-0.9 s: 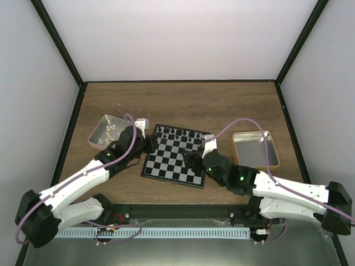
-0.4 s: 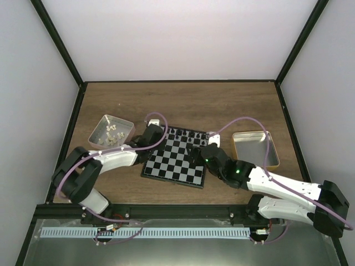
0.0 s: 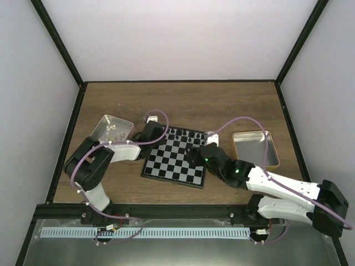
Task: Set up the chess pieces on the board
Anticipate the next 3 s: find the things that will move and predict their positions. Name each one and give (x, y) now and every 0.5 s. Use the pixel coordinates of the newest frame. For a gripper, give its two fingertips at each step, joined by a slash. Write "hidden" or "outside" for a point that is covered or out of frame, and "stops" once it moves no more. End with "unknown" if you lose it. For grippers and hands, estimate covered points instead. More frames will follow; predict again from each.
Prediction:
left gripper: (157, 139)/(166, 140) (157, 138)/(166, 139) (157, 138)/(166, 139) (150, 126)/(162, 124) (127, 119)/(143, 117) (82, 123)/(102, 121) (57, 127)/(78, 125)
right gripper: (186, 149)/(197, 149) (186, 147)/(196, 148) (186, 147)/(196, 148) (191, 145)/(202, 146) (211, 139)/(227, 142) (244, 132)/(266, 136) (260, 129)/(283, 134)

